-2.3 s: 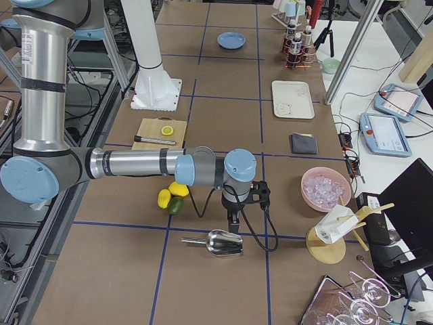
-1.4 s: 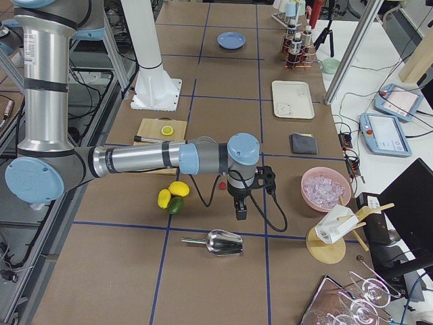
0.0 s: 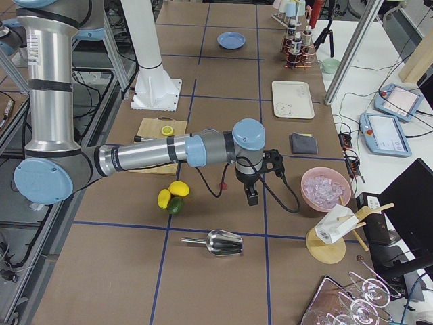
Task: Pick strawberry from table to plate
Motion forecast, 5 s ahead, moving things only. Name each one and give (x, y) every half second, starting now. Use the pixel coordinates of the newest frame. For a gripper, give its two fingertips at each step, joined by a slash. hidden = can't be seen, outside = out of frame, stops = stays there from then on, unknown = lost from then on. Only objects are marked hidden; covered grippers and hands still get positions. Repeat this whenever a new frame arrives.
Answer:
blue plate: (231, 41) (231, 41) (231, 41) (231, 41) (228, 42) (231, 43) (236, 57) (236, 83) (233, 91) (231, 93) (231, 94)
robot's left gripper: outside/(249, 2) (243, 13)/(239, 18) (236, 28)/(235, 30) (234, 32)/(232, 35) (232, 35)/(232, 36) (232, 36)/(232, 36) (244, 48)/(243, 48) (239, 77)/(239, 77) (234, 83)/(234, 83) stops

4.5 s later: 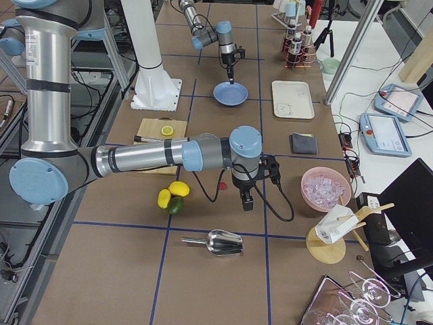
robot's left gripper: (233, 84)/(233, 84) (233, 83)/(232, 85) (244, 64)/(241, 69) (261, 24)/(256, 30) outside/(255, 2) outside stops
robot's right gripper: (241, 184)/(246, 207) (242, 184)/(247, 206) (247, 175)/(254, 196) (251, 163)/(261, 183) (250, 153)/(259, 172) (244, 142)/(250, 159) (230, 150)/(234, 166) (229, 170)/(233, 187) (226, 177)/(230, 193) (222, 177)/(227, 192) (223, 181)/(226, 191)

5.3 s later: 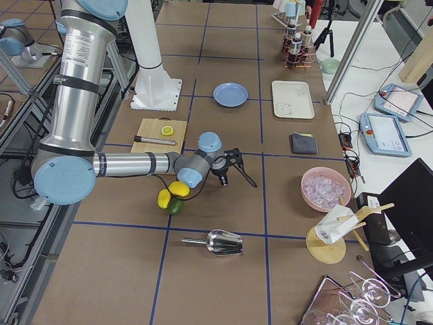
small red strawberry: (223, 184) (226, 152) hidden hidden hidden hidden hidden hidden (228, 95) stops
robot's right gripper: (225, 178)/(226, 184) (228, 143)/(229, 148) (229, 101)/(229, 105) (229, 87)/(229, 91) (228, 91)/(228, 94) (229, 94)/(229, 97) (230, 95)/(229, 98) (230, 93)/(229, 98) (239, 81)/(239, 91) (263, 100)/(267, 113) (267, 156)/(275, 173)

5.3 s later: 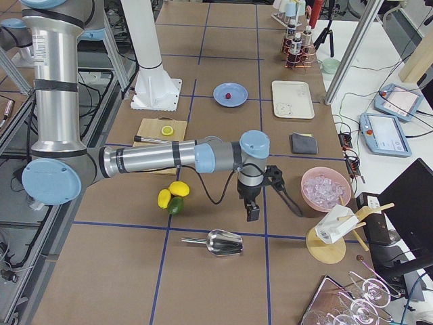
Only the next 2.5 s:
robot's right gripper: (243, 199)/(250, 219) (227, 217)/(230, 241) stops

